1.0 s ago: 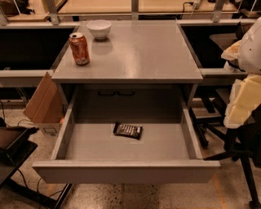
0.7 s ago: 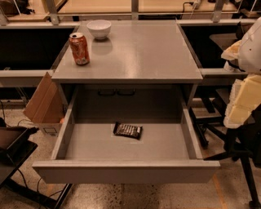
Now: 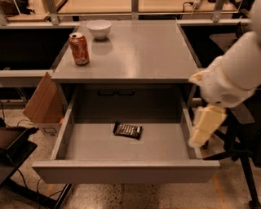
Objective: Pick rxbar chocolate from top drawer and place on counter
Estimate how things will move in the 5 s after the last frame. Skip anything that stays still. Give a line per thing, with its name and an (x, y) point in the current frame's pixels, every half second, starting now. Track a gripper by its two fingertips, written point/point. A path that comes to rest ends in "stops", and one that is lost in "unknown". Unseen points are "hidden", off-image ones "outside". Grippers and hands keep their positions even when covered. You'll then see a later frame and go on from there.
robot gripper with tan fingers: (193, 145)/(190, 80) (163, 149)/(166, 91) (139, 151)/(150, 102) (131, 151)/(147, 107) (128, 149)/(144, 106) (125, 147)/(140, 107) (124, 150)/(137, 112) (123, 153)/(136, 117) (122, 153)/(135, 118) (123, 142)/(128, 127) (124, 140)/(128, 130)

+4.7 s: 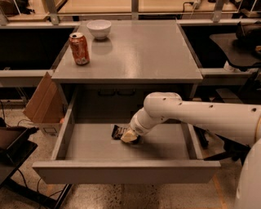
black rxbar chocolate bar: (126, 134) (127, 135) (122, 120) (113, 98) (104, 77) (112, 54) (127, 29) (144, 30) (149, 36) (148, 44) (145, 60)
robot gripper with tan fingers: (124, 140)/(127, 130) (124, 140)/(128, 131) (119, 126)/(123, 116) (110, 103)/(114, 95) (101, 81)/(105, 73) (109, 58)/(112, 51) (123, 33)/(126, 27) (139, 34)/(143, 28) (144, 40)/(148, 34) (141, 44)/(148, 33) (133, 50)/(150, 25)

